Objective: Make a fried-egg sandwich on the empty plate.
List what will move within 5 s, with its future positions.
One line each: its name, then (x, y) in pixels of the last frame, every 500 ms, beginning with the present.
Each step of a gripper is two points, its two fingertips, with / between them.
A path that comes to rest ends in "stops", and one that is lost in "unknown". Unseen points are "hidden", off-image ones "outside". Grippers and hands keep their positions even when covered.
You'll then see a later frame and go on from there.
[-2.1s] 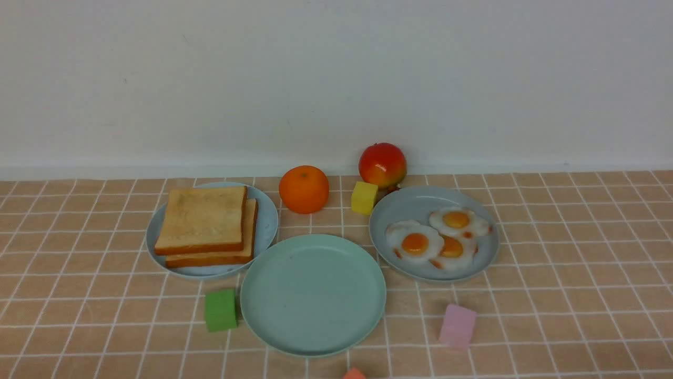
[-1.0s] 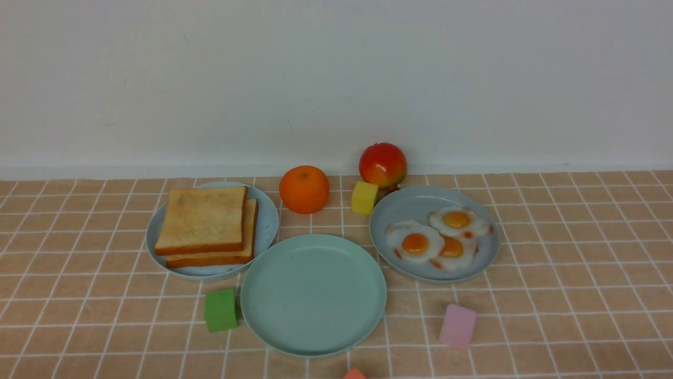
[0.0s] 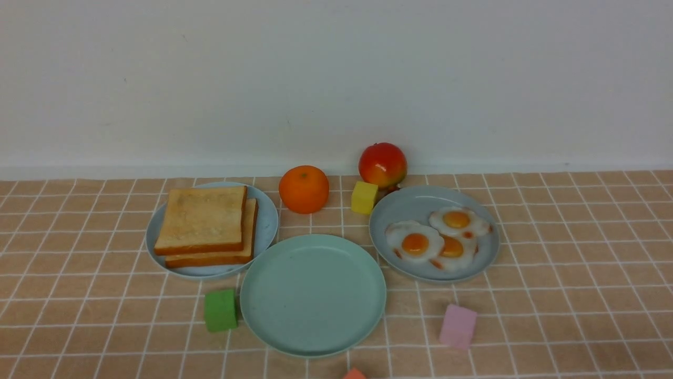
toast slice: (201, 220) (201, 220) (201, 220) (201, 220) (201, 220) (201, 220) (201, 220) (200, 205) (224, 170) (304, 261) (310, 282)
robot's left gripper: outside outside outside outside (73, 230)/(97, 220) (132, 203)/(151, 195) (159, 232)/(185, 219) (171, 223)/(177, 221) (178, 149)/(183, 145) (278, 280)/(284, 277) (270, 288)/(291, 278)
robot's right gripper: outside outside outside outside (536, 245)/(558, 242) (464, 290)/(481, 281) (461, 304)/(478, 295) (466, 323)/(482, 313) (477, 327)/(493, 315) (477, 323)/(493, 312) (472, 312)/(488, 302)

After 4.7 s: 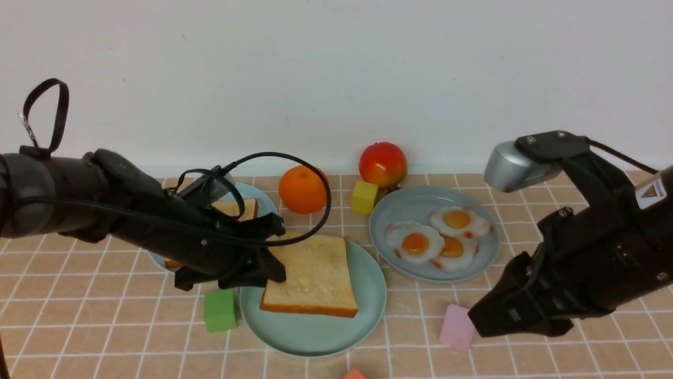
toast slice: (309, 276) (311, 286) (312, 296) stops
fried egg: (414, 242) (414, 242) (414, 242) (414, 242) (414, 242) (414, 242) (414, 247) (390, 205) (347, 206) (319, 277) (317, 285)
robot's left gripper: (277, 279)/(283, 276) (247, 268)/(281, 258) (200, 206)/(231, 202) (237, 267)/(237, 267) (239, 271)/(239, 271) (236, 277)/(236, 277) (235, 282)/(236, 282) (235, 284)/(236, 284) (234, 284)/(236, 285) (233, 284)/(236, 286) (226, 230)/(230, 230)
robot's right gripper: (477, 323)/(493, 312) (471, 303)/(487, 292) (479, 194)/(497, 181) (442, 189)/(452, 179) (413, 213)/(424, 197) (408, 230)/(419, 215) (409, 227)/(410, 225) (407, 164)/(408, 163) (333, 193)/(335, 192) (319, 247)/(325, 242) (365, 104)/(384, 91)

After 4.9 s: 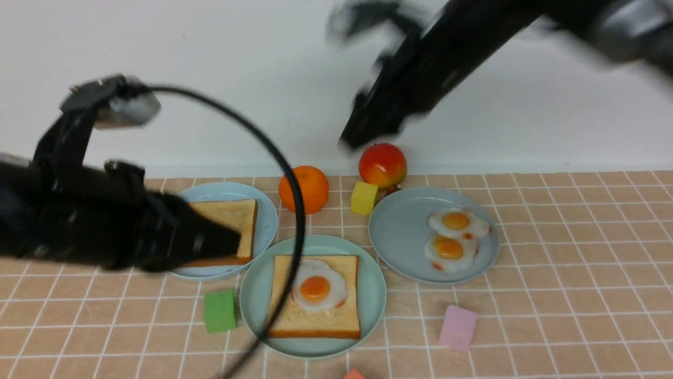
toast slice: (211, 233) (211, 233) (211, 233) (211, 233) (211, 231) (210, 194) (289, 238) (321, 279) stops
robot's left gripper: (229, 244)/(233, 245) (197, 232)/(203, 228) (179, 212)/(204, 198) (174, 226)/(199, 216) (171, 250)/(191, 245) (166, 189)/(168, 188) (276, 269)/(278, 268) (275, 298)/(289, 291) (234, 264)/(268, 258) outside outside
robot's right gripper: (350, 139)/(368, 125) (492, 49)/(499, 41) (574, 272)/(574, 272) (605, 287)/(605, 287) (605, 288)/(605, 287) (601, 289)/(602, 288) (597, 276)/(598, 274) (604, 299)/(605, 296) (640, 273)/(643, 270) outside outside

